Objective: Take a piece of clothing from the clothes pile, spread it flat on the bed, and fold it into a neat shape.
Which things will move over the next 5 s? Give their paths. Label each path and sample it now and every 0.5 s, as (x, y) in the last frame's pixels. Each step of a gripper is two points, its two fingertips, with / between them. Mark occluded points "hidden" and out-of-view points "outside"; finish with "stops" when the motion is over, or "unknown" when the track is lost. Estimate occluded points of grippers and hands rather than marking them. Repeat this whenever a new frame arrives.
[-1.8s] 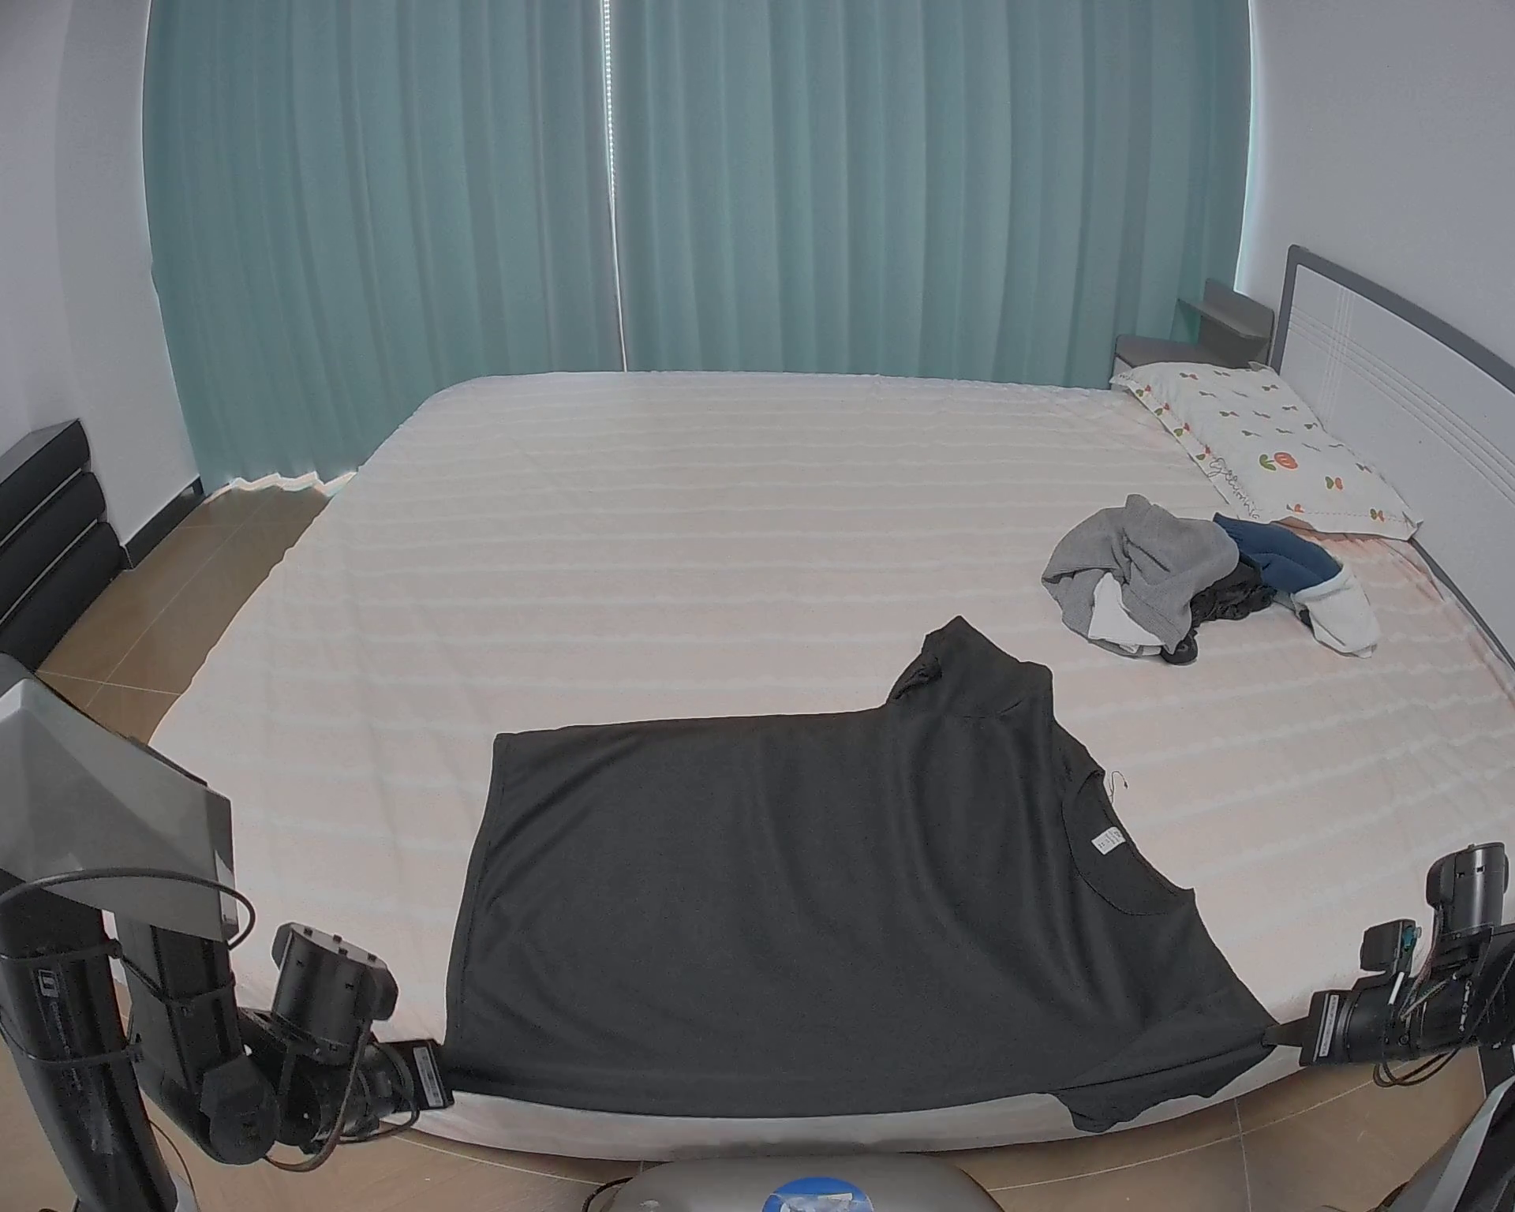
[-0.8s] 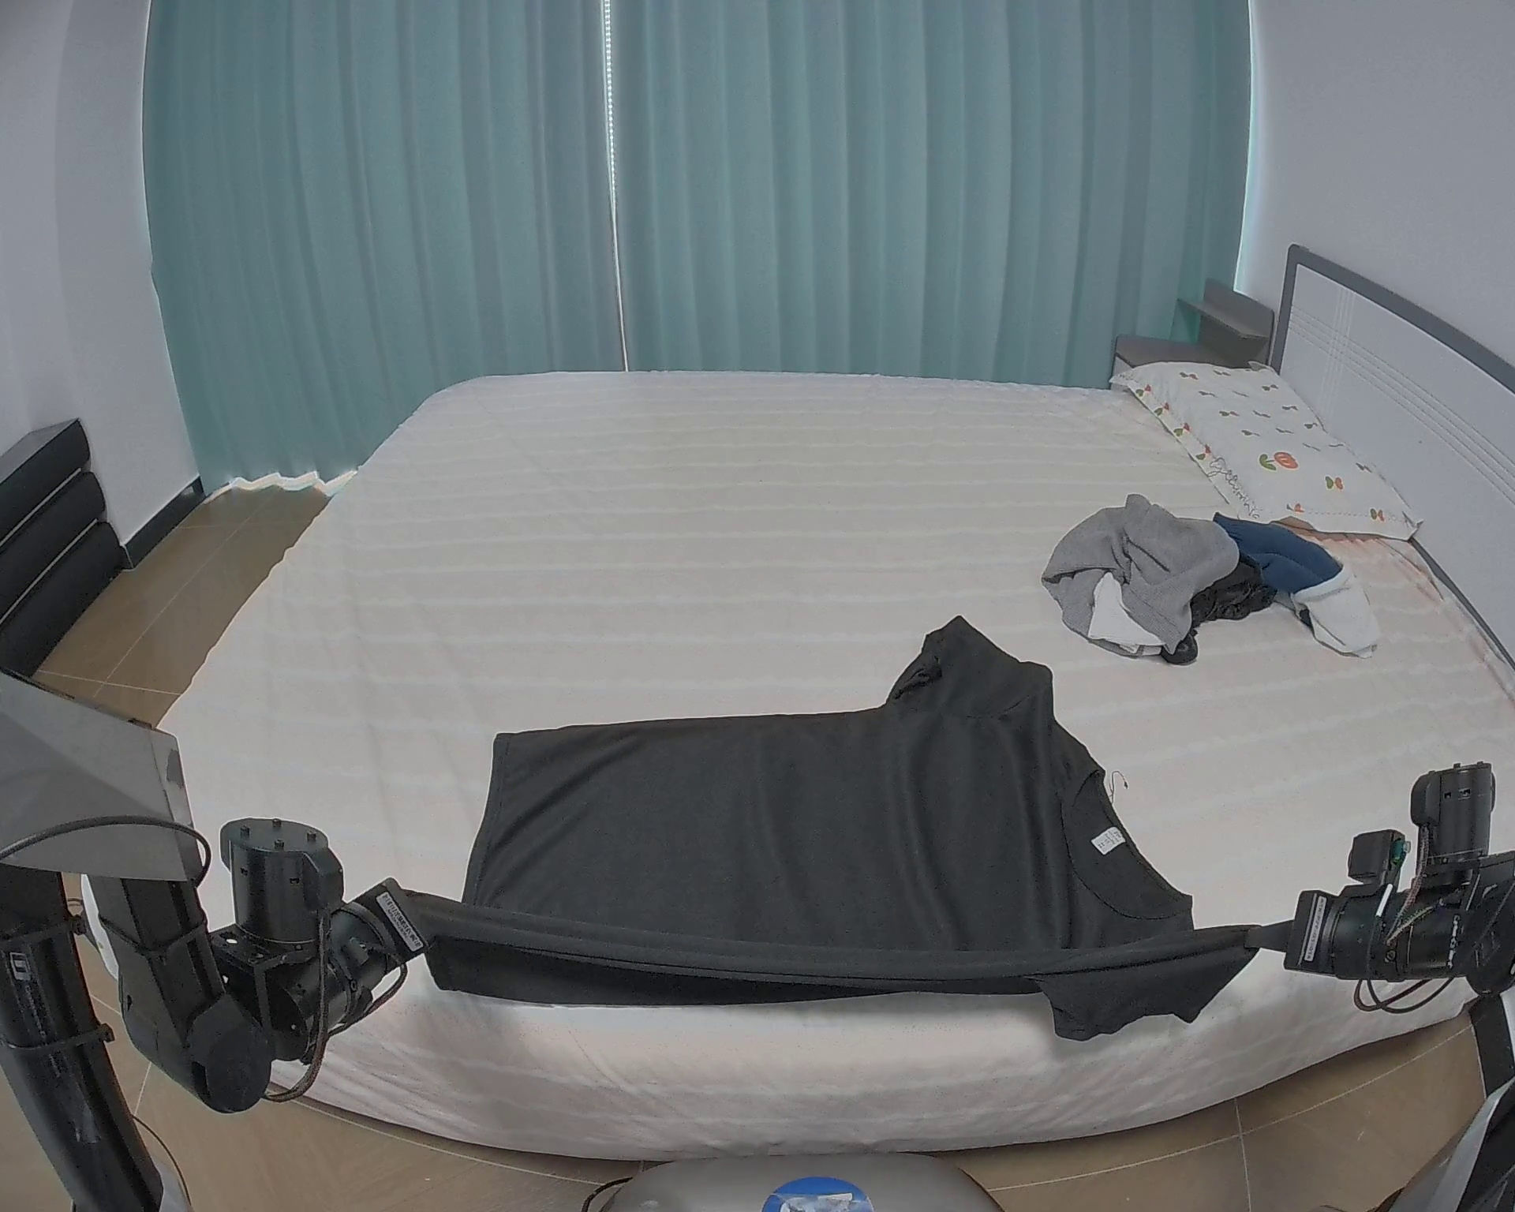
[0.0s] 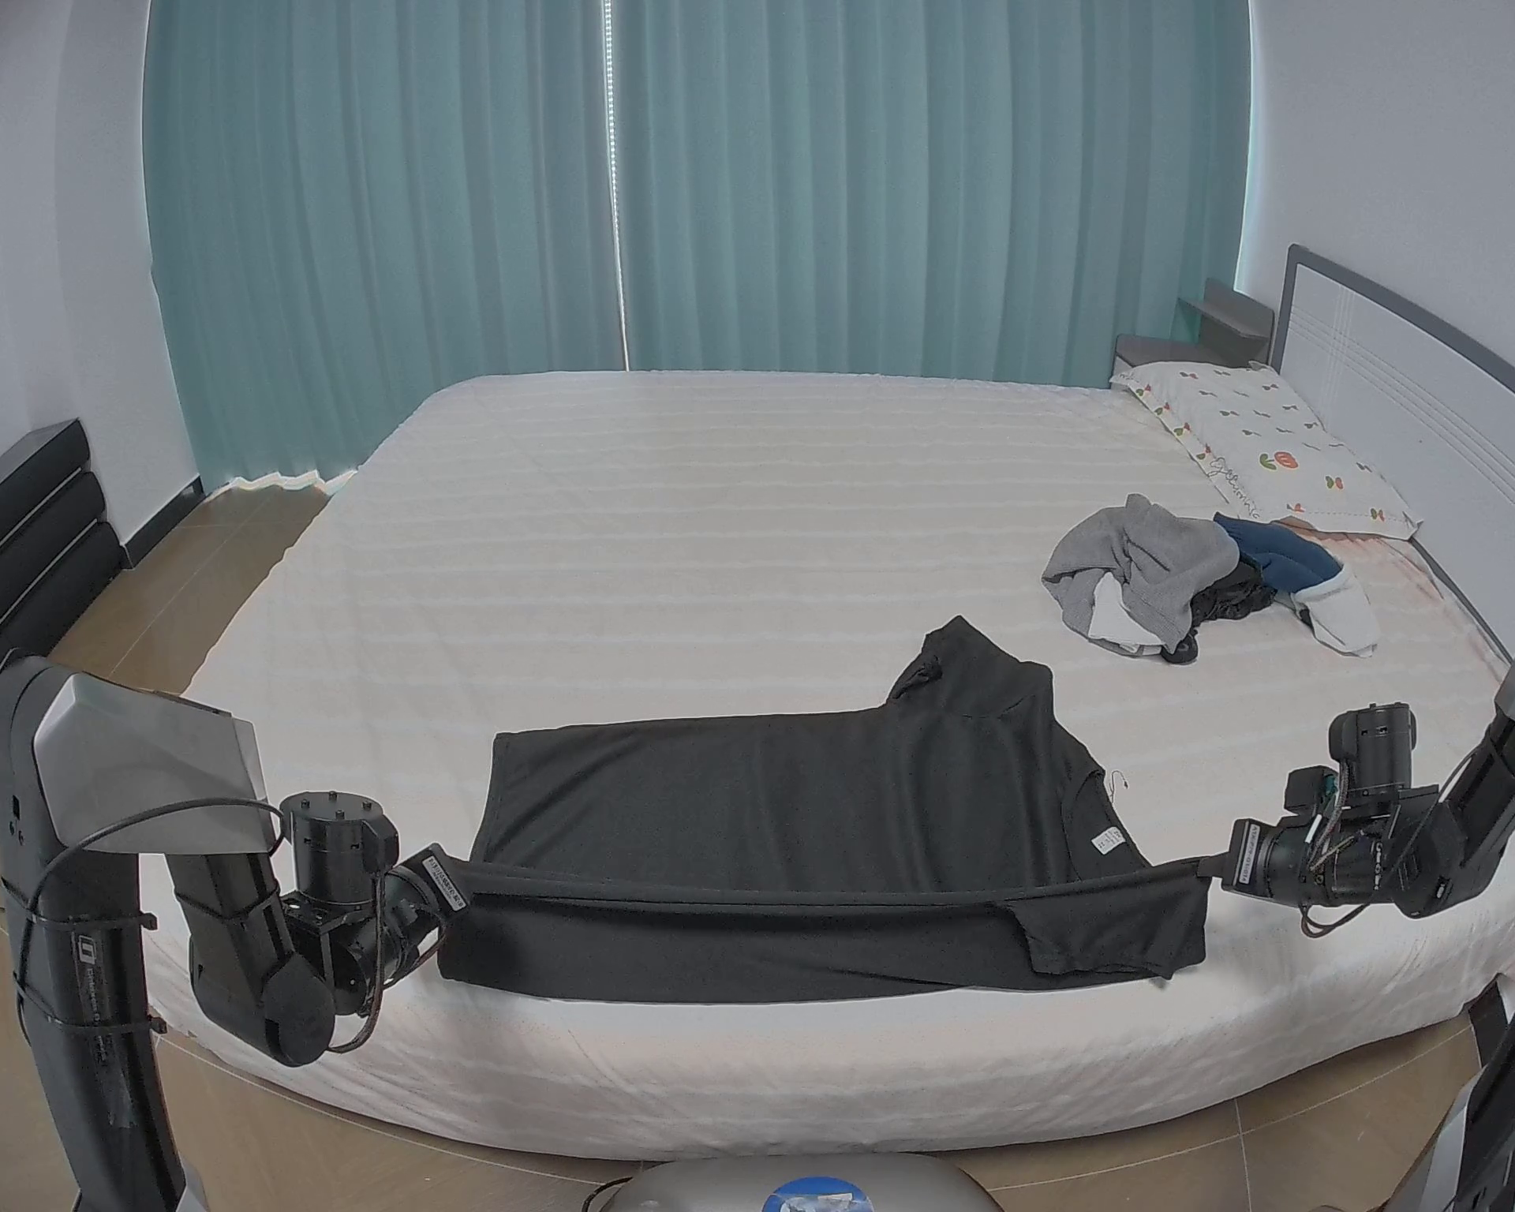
robot's left gripper: (432, 871)/(437, 868) (433, 874)/(438, 871) (419, 882)/(424, 878) (436, 856)/(441, 853) (448, 856)/(452, 852) (416, 872)/(420, 869) (389, 918)/(395, 915) (393, 915)/(398, 912) (424, 868)/(430, 866) (450, 857)/(456, 855) (461, 859)/(466, 857)
robot's right gripper: (1208, 857)/(1212, 858) (1200, 818)/(1203, 819) (1226, 814)/(1229, 816) (1196, 799)/(1200, 801) (1172, 815)/(1176, 817) (1220, 865)/(1224, 867) (1253, 907)/(1257, 908) (1263, 927)/(1266, 929) (1229, 855)/(1233, 857) (1189, 830)/(1192, 831) (1159, 816)/(1163, 818)

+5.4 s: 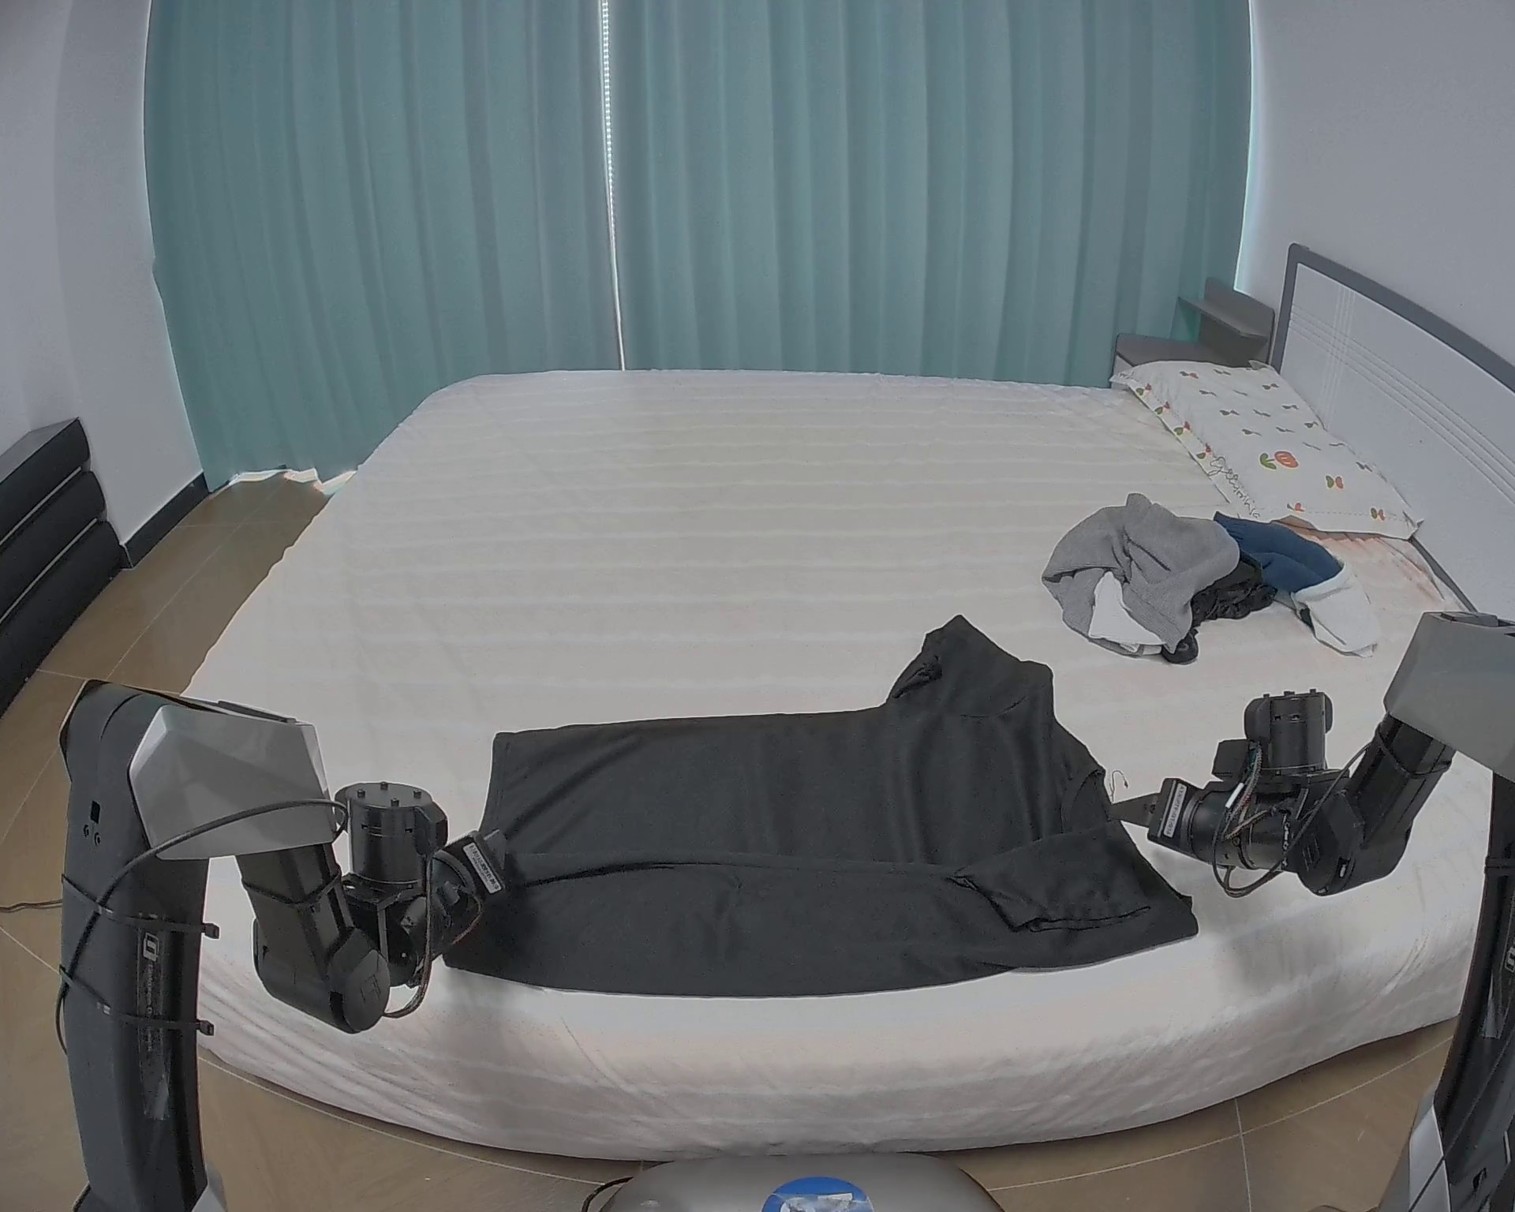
robot's left gripper: (440, 868)/(495, 841) (390, 856)/(469, 807) (421, 867)/(493, 810) (479, 905)/(549, 840) (522, 937)/(600, 877) (499, 878)/(571, 813) (459, 831)/(515, 756) (432, 859)/(502, 804) (466, 863)/(523, 824) (471, 877)/(476, 874) (459, 879)/(464, 876)
robot's right gripper: (1119, 801)/(1164, 820) (1132, 785)/(1190, 837) (1139, 787)/(1185, 859) (1127, 812)/(1174, 881) (1125, 818)/(1173, 886) (1125, 817)/(1173, 885) (1125, 804)/(1171, 871) (1123, 815)/(1170, 880) (1123, 817)/(1170, 881) (1127, 813)/(1182, 870) (1103, 818)/(1162, 862)

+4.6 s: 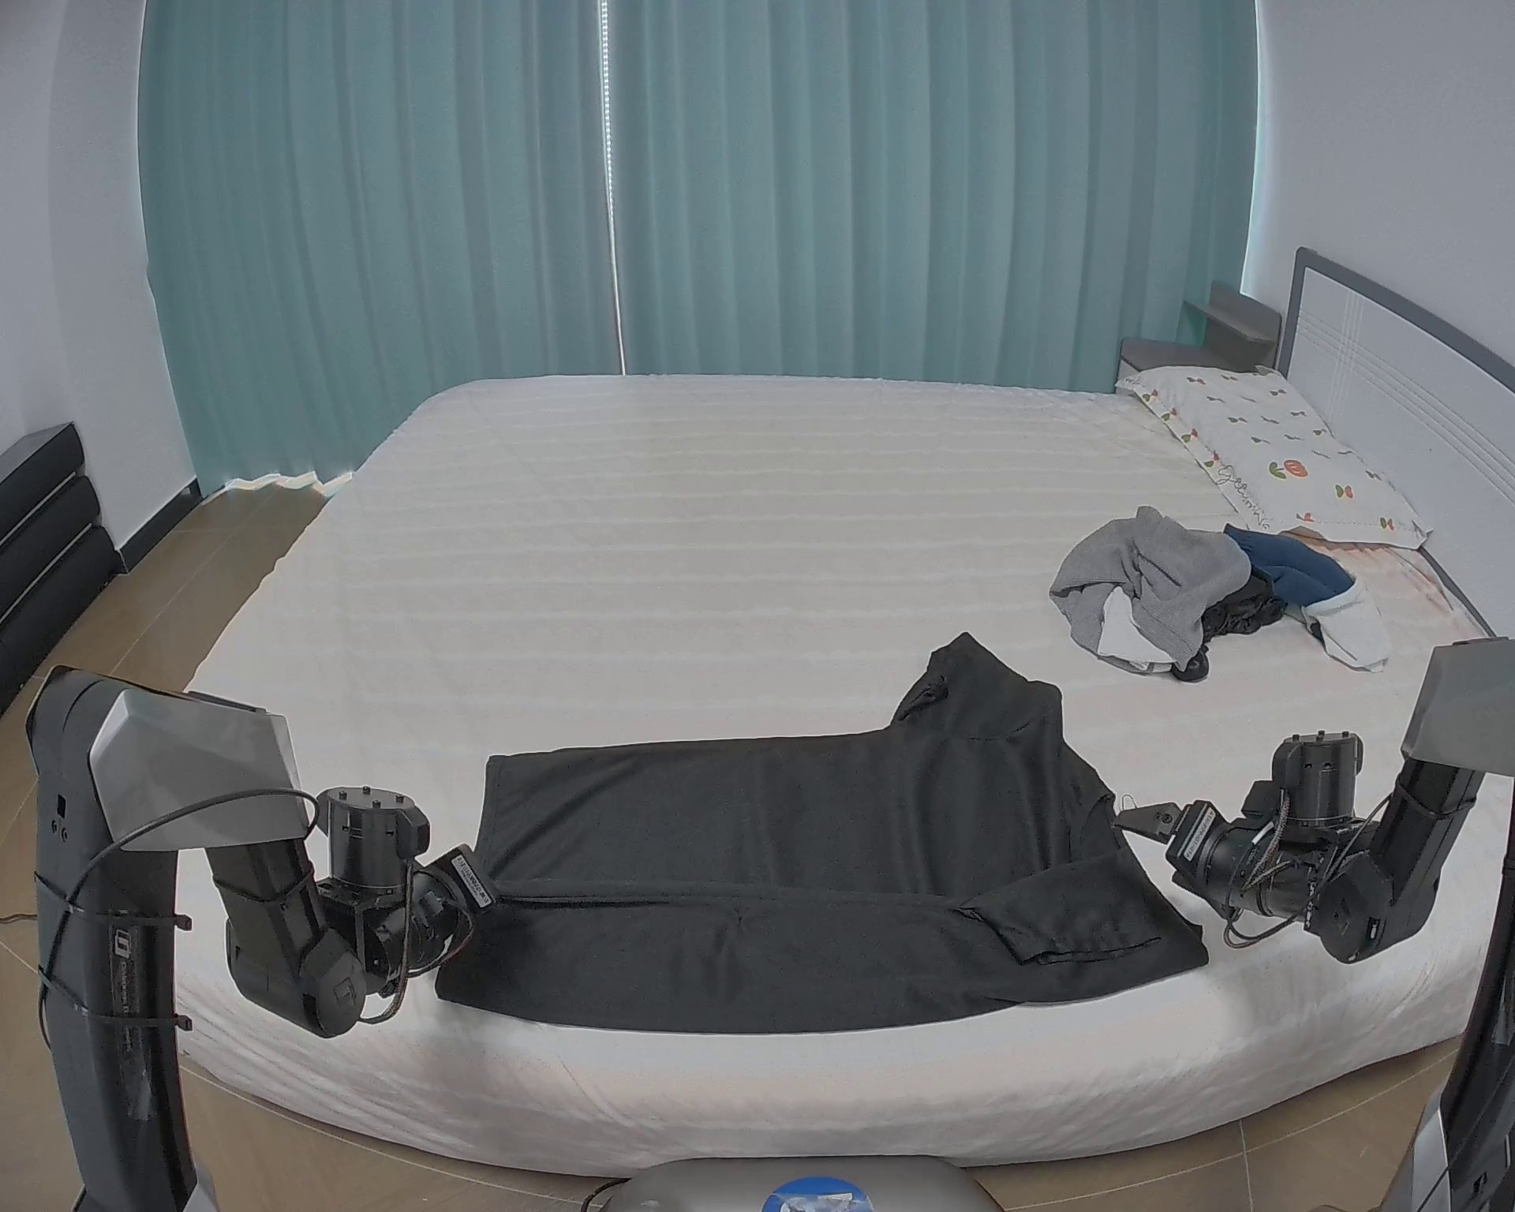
robot's left gripper: (468, 878)/(473, 876) (457, 878)/(462, 875) (451, 874)/(455, 871) (450, 875)/(454, 873) (446, 874)/(450, 872) (424, 894)/(429, 892) (398, 936)/(403, 935) (382, 951)/(387, 950) (388, 940)/(394, 939) (420, 889)/(425, 886) (441, 898)/(446, 896)
robot's right gripper: (1123, 810)/(1178, 866) (1096, 819)/(1156, 862) (1085, 831)/(1145, 871) (1116, 845)/(1123, 849) (1140, 840)/(1143, 842) (1183, 822)/(1185, 824) (1208, 809)/(1211, 811) (1221, 833)/(1224, 834) (1223, 863)/(1227, 863) (1192, 854)/(1196, 854) (1170, 835)/(1174, 836)

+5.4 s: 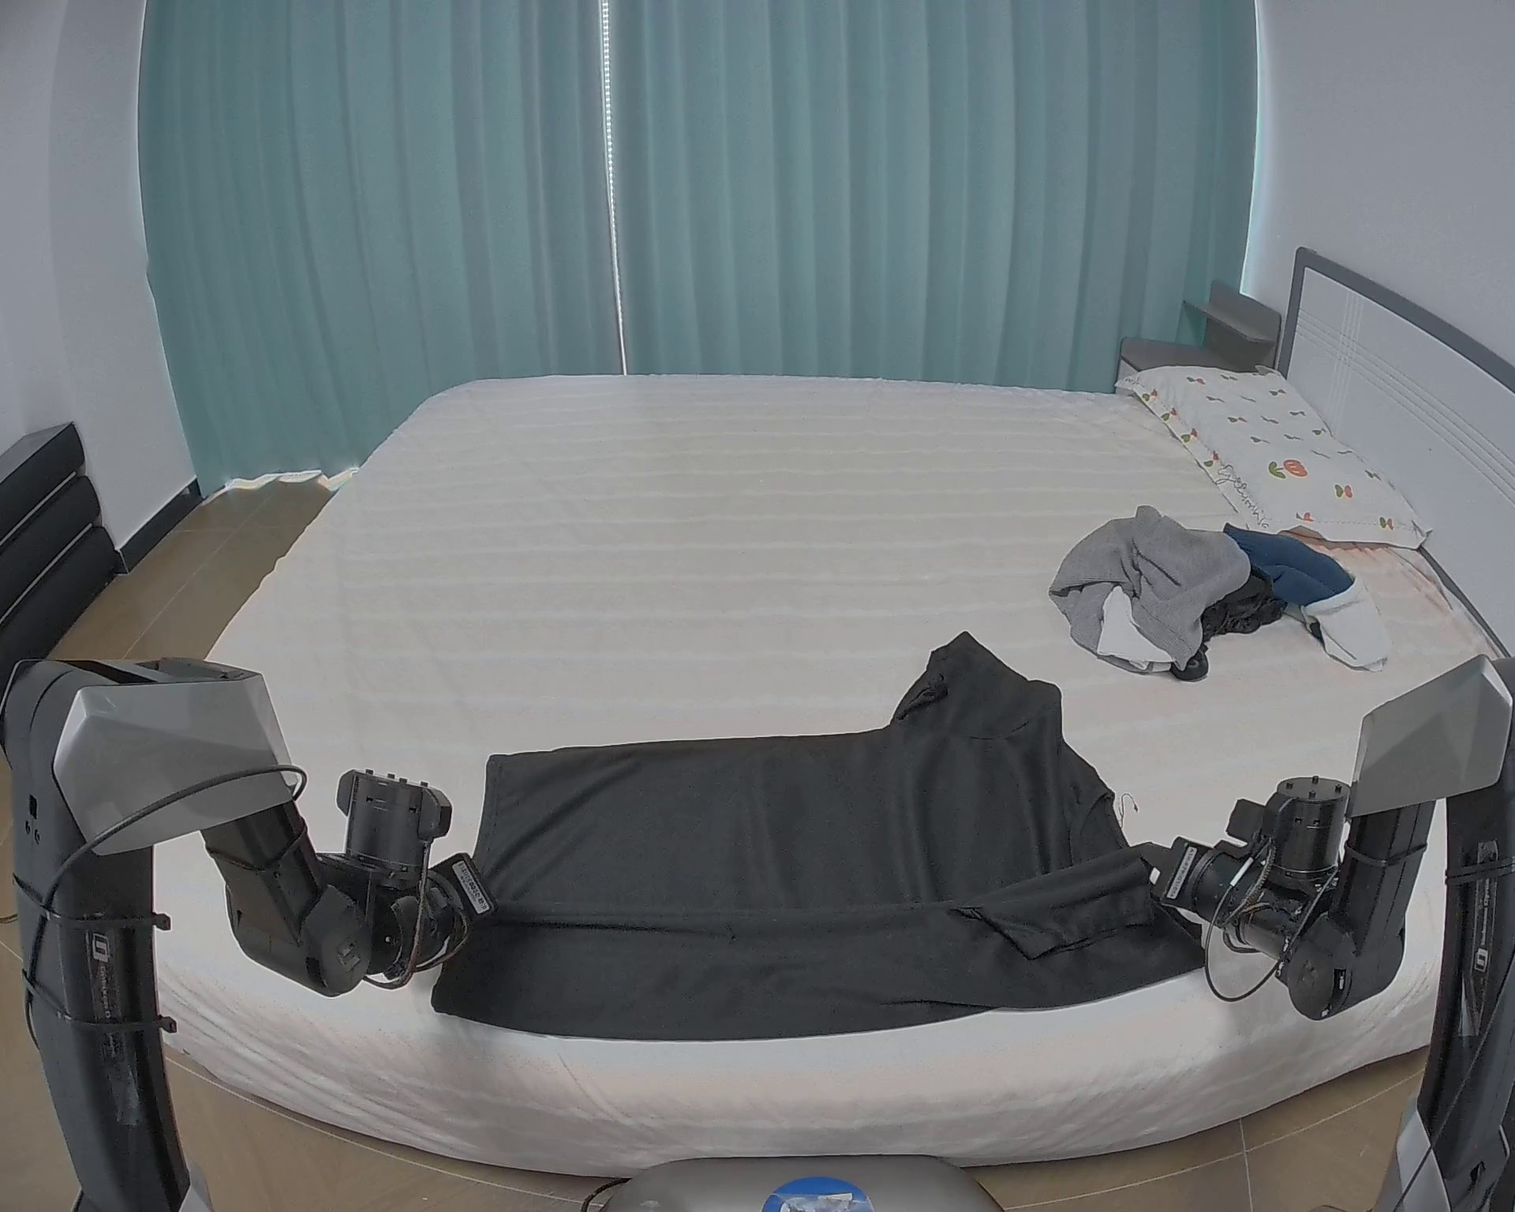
dark gray T-shirt: (821, 876) (821, 876) (823, 901) (824, 917) (824, 921) (824, 921) (824, 921) (822, 919) (818, 916) (808, 910) (802, 909)
robot's left gripper: (453, 901)/(457, 898) (412, 922)/(495, 874) (394, 899)/(470, 842) (397, 880)/(470, 819) (432, 819)/(501, 758) (460, 803)/(528, 748) (470, 812)/(537, 759) (489, 785)/(493, 782) (466, 767)/(469, 763) (440, 746)/(443, 742) (433, 745)/(436, 742)
robot's right gripper: (1153, 840)/(1157, 841) (1124, 822)/(1185, 857) (1152, 799)/(1202, 848) (1142, 805)/(1187, 858) (1138, 813)/(1181, 868) (1132, 829)/(1173, 883) (1127, 836)/(1169, 890) (1126, 817)/(1169, 871) (1112, 739)/(1160, 797) (1050, 657)/(1107, 706) (994, 670)/(1059, 706)

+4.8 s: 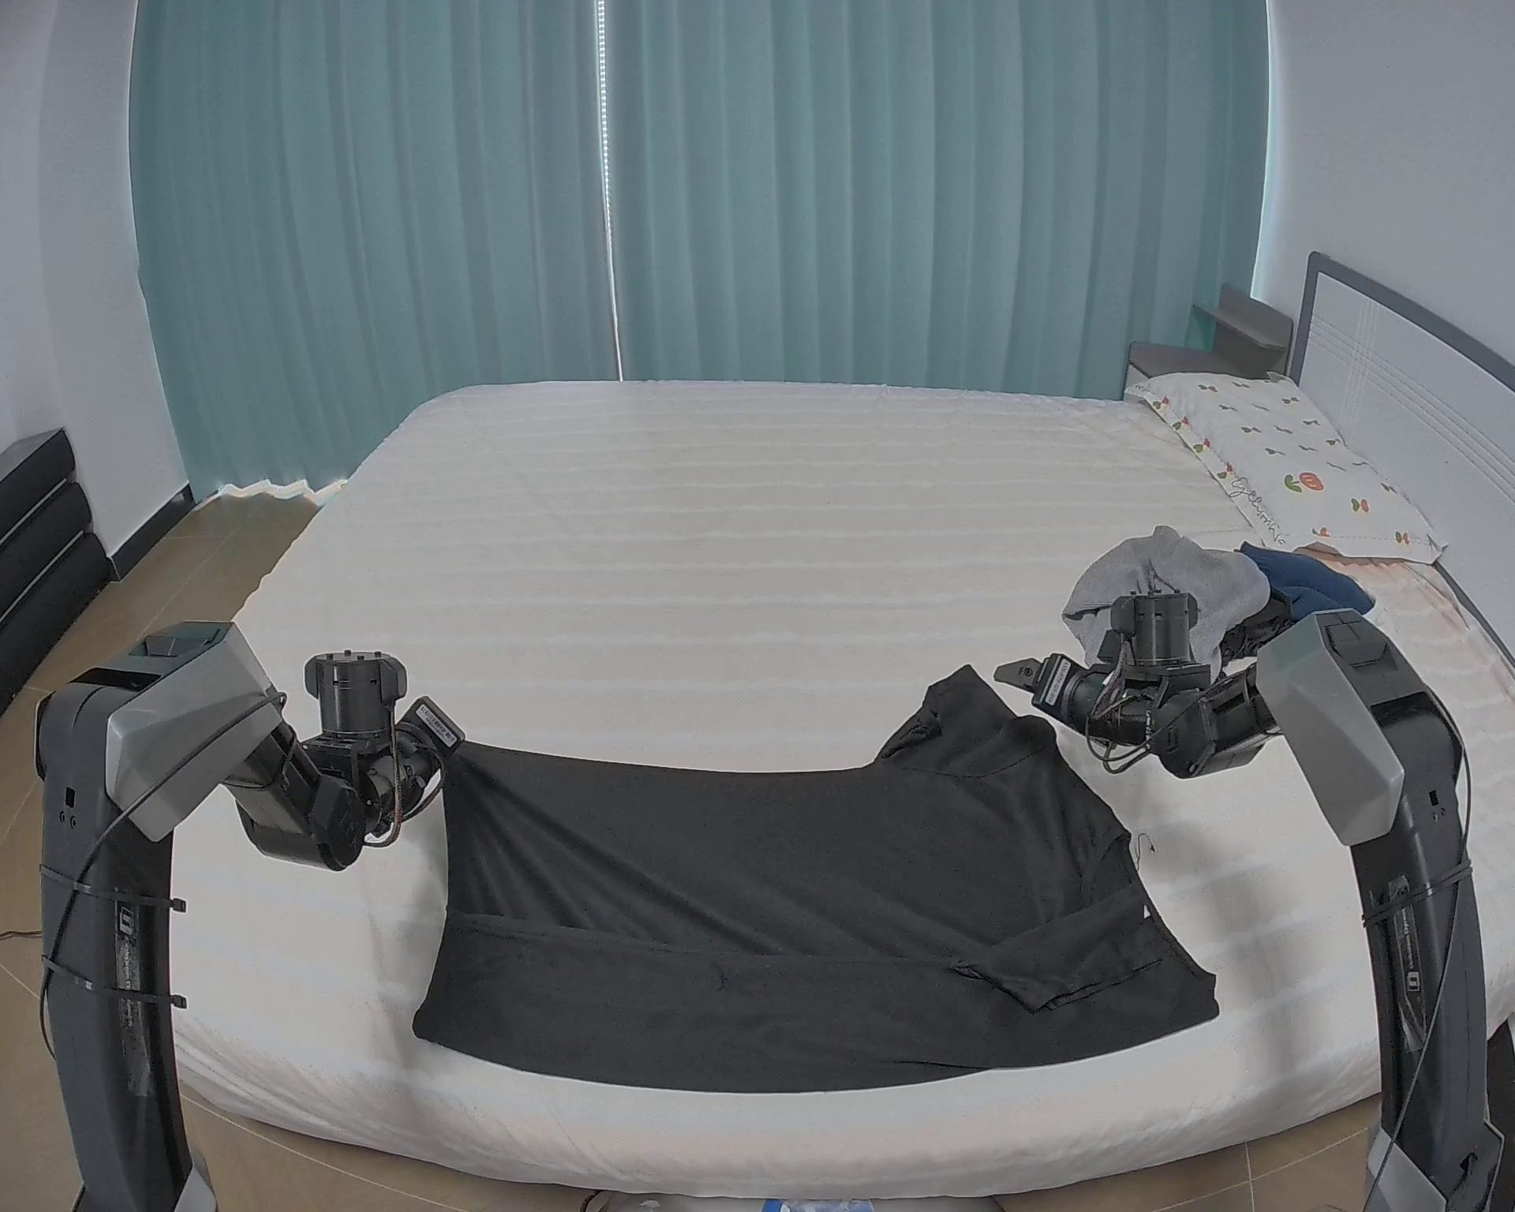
dark gray T-shirt: (802, 909) (802, 909) (802, 907) (799, 897) (794, 885) (798, 895) (798, 897) (800, 905) (801, 913) (806, 928) (810, 951)
robot's left gripper: (434, 743)/(437, 739) (433, 748)/(436, 744) (434, 750)/(437, 746) (430, 744)/(433, 740) (420, 728)/(423, 724) (418, 754)/(422, 751) (433, 736)/(437, 733) (444, 729)/(447, 726) (440, 763)/(444, 761) (427, 801)/(432, 799) (421, 883)/(426, 883)
robot's right gripper: (1005, 664)/(1068, 703) (990, 681)/(1055, 716) (1038, 707)/(1041, 709) (1066, 674)/(1069, 676) (1082, 672)/(1085, 674) (1089, 698)/(1093, 701) (1090, 696)/(1094, 698) (1103, 687)/(1106, 690) (1106, 718)/(1109, 720) (1127, 782)/(1130, 783) (1151, 850)/(1154, 851)

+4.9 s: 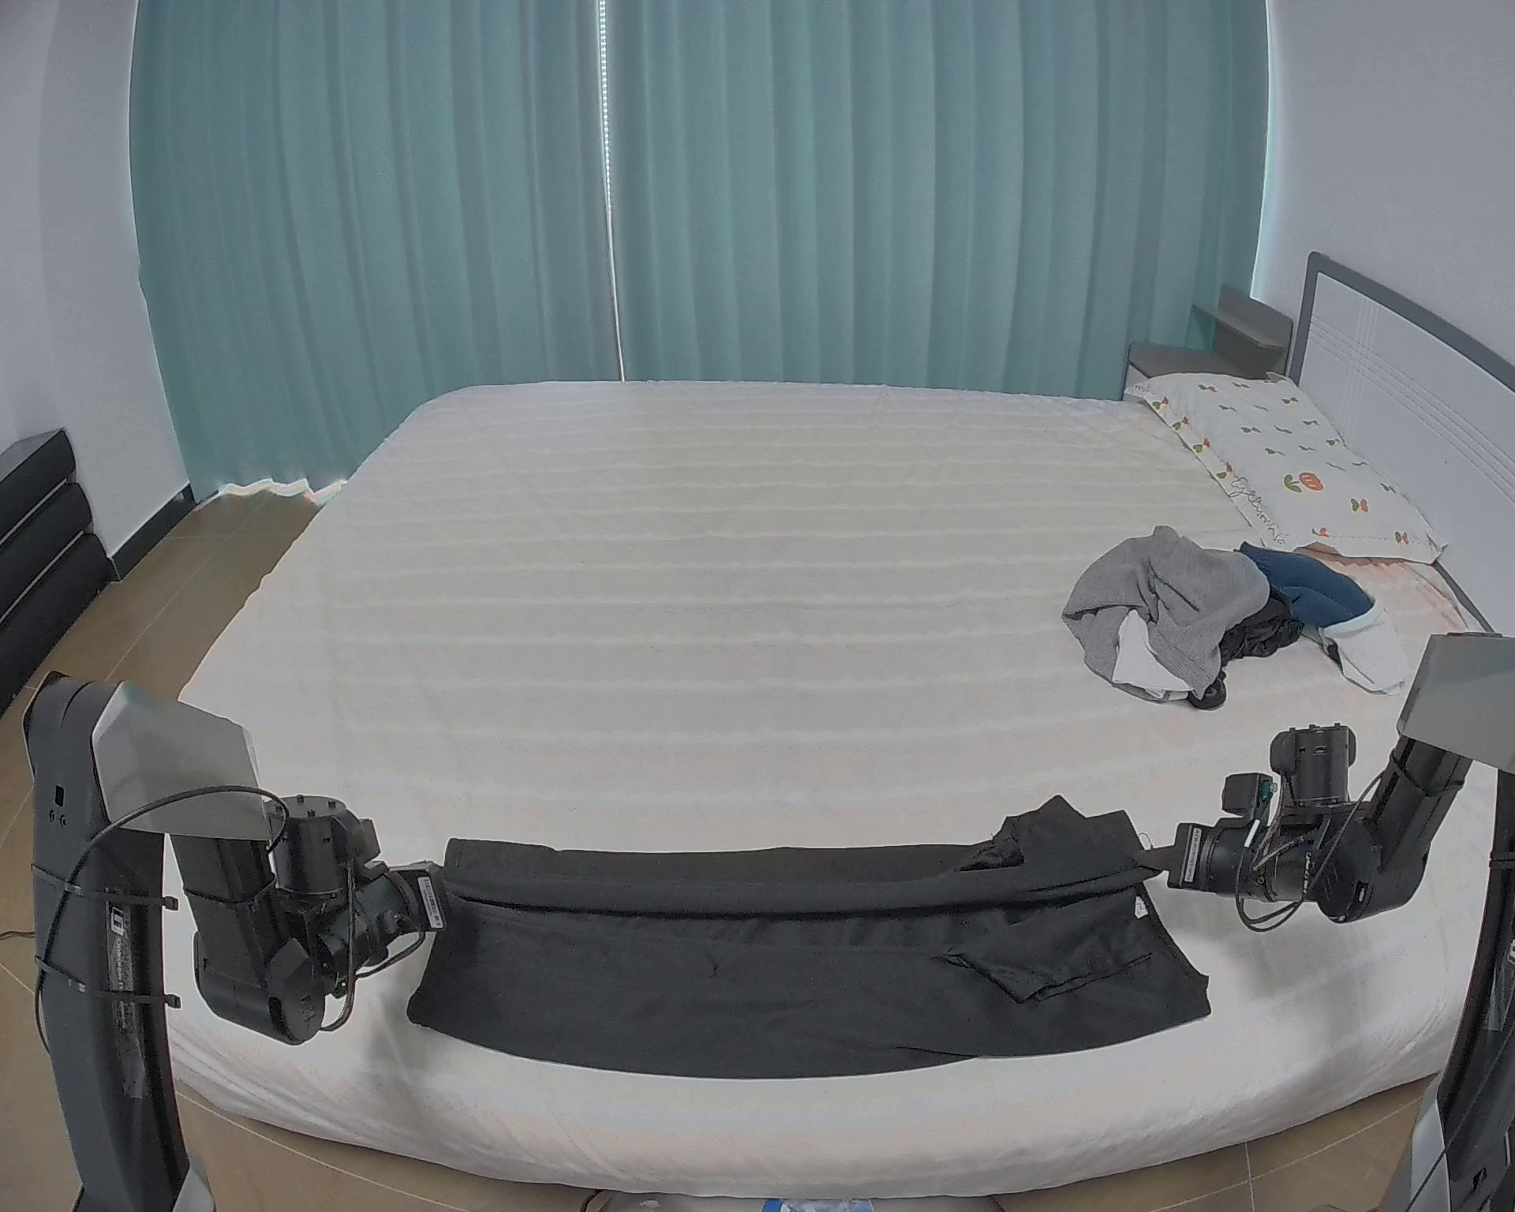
robot's left gripper: (422, 868)/(427, 867) (419, 914)/(423, 914) (374, 920)/(466, 920) (375, 874)/(450, 834) (427, 837)/(486, 770) (430, 870)/(502, 814) (459, 884)/(470, 879) (429, 899)/(434, 899) (406, 927)/(459, 919) (400, 861)/(478, 818) (441, 866)/(517, 822)
robot's right gripper: (1147, 846)/(1150, 847) (1152, 883)/(1156, 884) (1124, 871)/(1189, 880) (1130, 810)/(1182, 857) (1117, 805)/(1167, 858) (1117, 812)/(1164, 869) stops

